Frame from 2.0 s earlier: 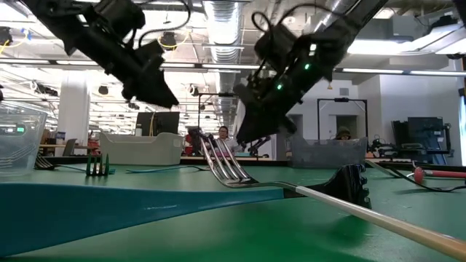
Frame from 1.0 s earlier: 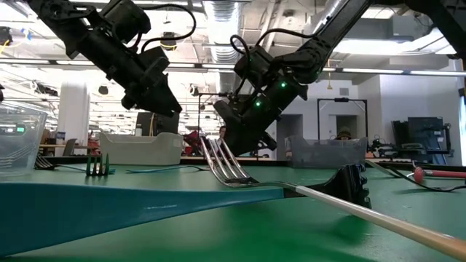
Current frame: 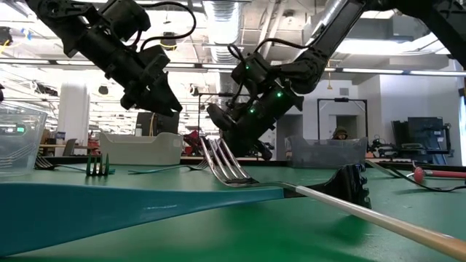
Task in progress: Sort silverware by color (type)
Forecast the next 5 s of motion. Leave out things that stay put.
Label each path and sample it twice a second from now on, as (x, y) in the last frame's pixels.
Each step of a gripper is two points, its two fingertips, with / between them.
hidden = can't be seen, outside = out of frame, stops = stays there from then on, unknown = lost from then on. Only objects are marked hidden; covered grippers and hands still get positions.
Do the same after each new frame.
blue-handled fork: (169, 168) (168, 168) (166, 168) (163, 168) (158, 167) (156, 167) (153, 165) (152, 159) (154, 151) (273, 120) (315, 109)
orange-handled fork: (98, 167) (98, 167) (98, 167) (98, 167) (98, 167) (96, 167) (91, 167) (87, 167) (84, 167) stops
translucent gray bin: (327, 152) (327, 152) (327, 152) (327, 152) (327, 152) (327, 152) (327, 152) (327, 152) (327, 152) (327, 152) (351, 153)
robot's left gripper: (173, 115)/(180, 111) (177, 153)/(184, 153) (191, 165)/(197, 162) (176, 165)/(184, 166) (175, 147)/(184, 147) (160, 174)/(169, 175) (170, 174)/(170, 174) (181, 155)/(181, 155) (186, 151)/(187, 151) (184, 149)/(189, 148) (186, 147)/(190, 146)
robot's right gripper: (214, 159)/(215, 159) (204, 151)/(215, 158) (207, 155)/(213, 159) (209, 155)/(215, 159) (206, 153)/(213, 158) (206, 154)/(213, 158) (203, 154)/(209, 159) (198, 148)/(205, 153) (196, 143)/(197, 144) (286, 96)/(287, 95) (324, 81)/(324, 81)

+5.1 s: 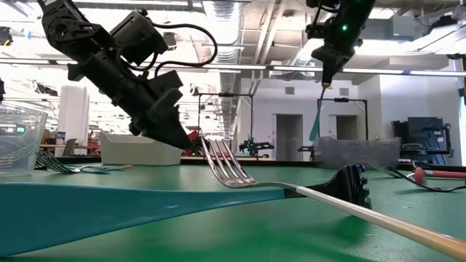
blue-handled fork: (320, 108) (336, 100) (368, 131) hidden hidden hidden hidden hidden hidden hidden hidden
orange-handled fork: (83, 167) (83, 167) (83, 167) (83, 167) (83, 167) (85, 166) (100, 156) (85, 104) (29, 98) (3, 118) hidden
robot's left gripper: (185, 148)/(189, 147) (182, 148)/(187, 148) (182, 148)/(187, 148) (178, 151)/(183, 151) (144, 141)/(149, 141) (101, 160)/(107, 160) (98, 171)/(98, 171) (110, 82)/(110, 82) outside outside outside
robot's right gripper: (325, 79)/(325, 79) (340, 74)/(340, 74) (365, 106)/(365, 105) (338, 113)/(347, 104) (314, 83)/(326, 82) (297, 80)/(308, 86) (296, 74)/(307, 81) stops

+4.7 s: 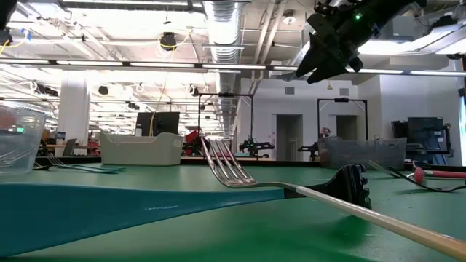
red-handled fork: (417, 174) (417, 174) (417, 174) (417, 174) (417, 174) (418, 173) (421, 170) (368, 137) (318, 101) (285, 89) (261, 102)
robot's left gripper: outside outside (93, 60)/(93, 50) (150, 87)/(151, 79) (157, 90)/(160, 84) (157, 95)/(160, 90) (156, 118)/(160, 116) (175, 100)/(180, 95) (197, 69)/(202, 59) (235, 62)/(240, 52) (244, 56)/(247, 48)
robot's right gripper: (297, 74)/(308, 81) (297, 74)/(309, 82) (340, 95)/(349, 103) (424, 133)/(426, 134) (402, 155)/(427, 159) (410, 165)/(431, 170) (416, 174)/(429, 177) (342, 131)/(343, 133) (297, 63)/(297, 65) (265, 68)/(265, 71) (254, 67)/(254, 69)

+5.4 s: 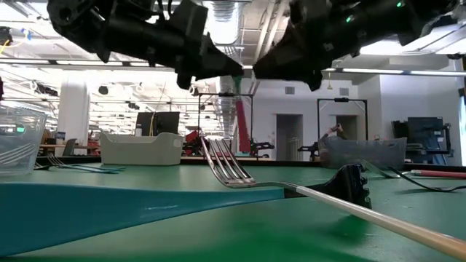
red-handled fork: (241, 113) (193, 99) (153, 92) (146, 114) (140, 135) hidden hidden hidden hidden hidden hidden
robot's left gripper: (241, 69)/(241, 69) (192, 68)/(192, 68) (150, 63)/(150, 63) (138, 82)/(138, 82) (139, 107)/(143, 105) (114, 110)/(128, 109) (139, 104)/(148, 104) (122, 124)/(124, 131) (114, 139)/(116, 145) (111, 143)/(111, 144) (119, 133)/(119, 133)
robot's right gripper: (254, 69)/(257, 77) (267, 91)/(276, 97) (269, 94)/(278, 100) (271, 97)/(279, 103) (273, 100)/(281, 106) (275, 103)/(284, 109) (290, 127)/(297, 131) stops

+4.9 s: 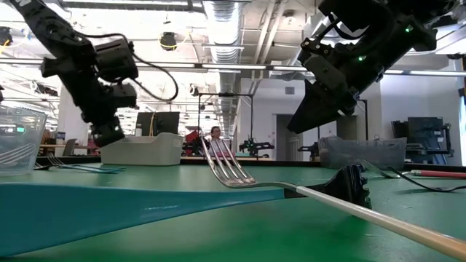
white plastic bin: (141, 149) (141, 149) (141, 149) (141, 149) (141, 149) (141, 149) (144, 149) (149, 149) (153, 149) (157, 150) (162, 150)
robot's left gripper: (114, 138)/(114, 138) (132, 124)/(132, 124) (112, 141)/(113, 147) (112, 124)/(113, 127) (123, 135)/(124, 138) (114, 136)/(116, 143) (115, 143)/(116, 147) (123, 137)/(123, 137) (141, 118)/(141, 118) (141, 121)/(141, 123) (146, 120)/(149, 126)

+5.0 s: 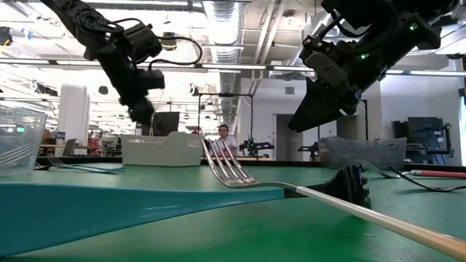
white plastic bin: (162, 150) (162, 150) (162, 150) (136, 145) (128, 147) (123, 148) (123, 148) (123, 148) (125, 148) (141, 149) (141, 149)
robot's left gripper: (146, 120)/(149, 126) (183, 115)/(184, 114) (191, 148)/(191, 149) (180, 142)/(180, 142) (185, 130)/(186, 131) (216, 75)/(217, 73) (205, 67)/(207, 64) (124, 134)/(130, 137) (105, 148)/(112, 152) (123, 148)/(129, 151) (142, 117)/(147, 118)
robot's right gripper: (290, 126)/(296, 129) (289, 126)/(296, 130) (287, 123)/(293, 128) (286, 124)/(293, 128) (293, 126)/(300, 130) (390, 146)/(390, 145) (412, 157)/(406, 153) (410, 157)/(405, 154) (417, 158)/(410, 154) (416, 157)/(410, 153) (417, 170)/(413, 166)

